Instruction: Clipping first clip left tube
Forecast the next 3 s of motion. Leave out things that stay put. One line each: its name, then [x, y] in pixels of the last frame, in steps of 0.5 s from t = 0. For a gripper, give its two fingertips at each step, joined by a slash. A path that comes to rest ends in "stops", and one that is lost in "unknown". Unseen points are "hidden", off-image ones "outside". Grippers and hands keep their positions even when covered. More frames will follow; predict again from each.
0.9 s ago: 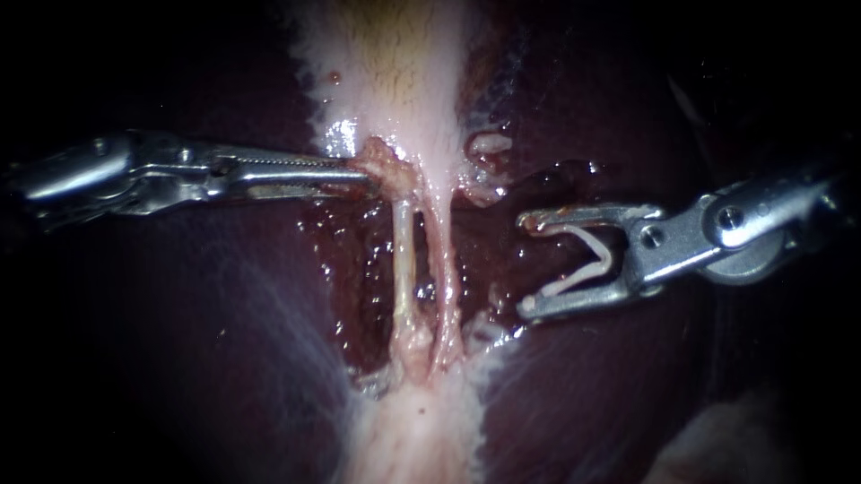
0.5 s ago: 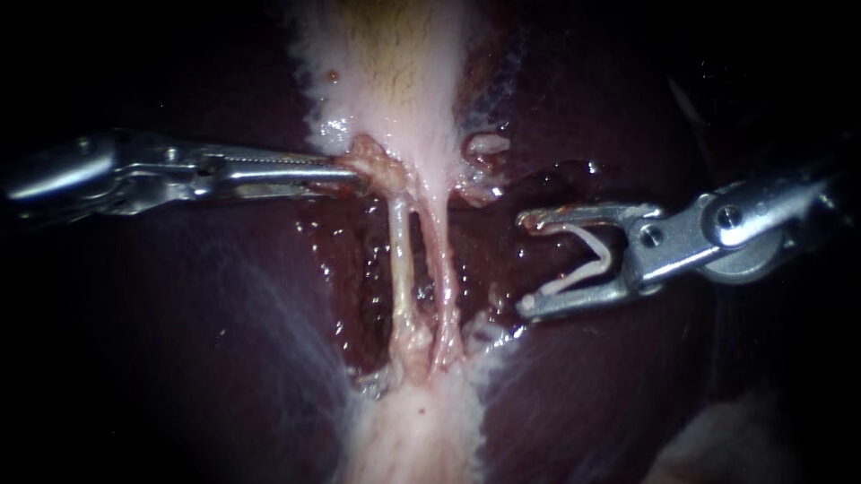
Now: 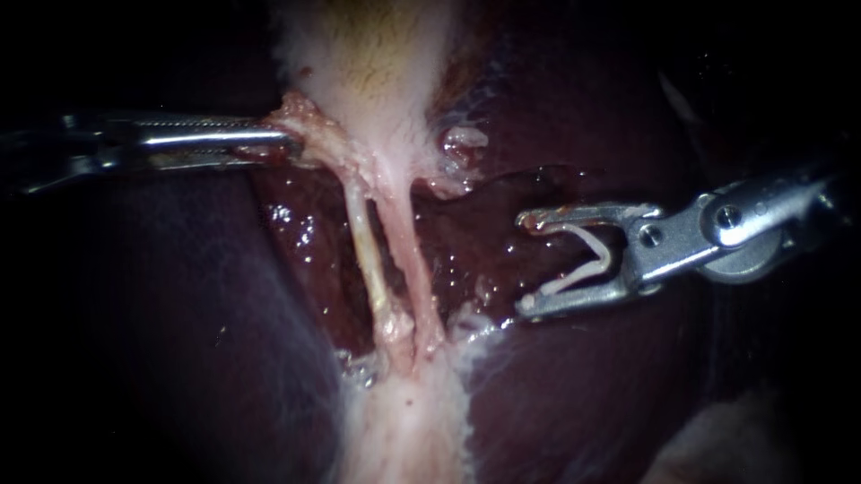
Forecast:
white surgical clip: [579, 259] [517, 302] [471, 301] [426, 299] [386, 336] [369, 396] [363, 388]
pale tissue with yellowish tube: [359, 234] [358, 235] [358, 238] [359, 240] [359, 246] [352, 264] [352, 261]
left gripper: [301, 138]/[299, 153] [296, 141]/[295, 157] [299, 147]/[297, 162] [303, 152]/[300, 167] [306, 156]/[303, 170] stops
right gripper: [519, 222]/[519, 309] [459, 266]/[460, 352] [420, 268]/[419, 349] [381, 270]/[378, 346] [340, 310]/[344, 383] [314, 366]/[329, 444] [312, 369]/[320, 423]

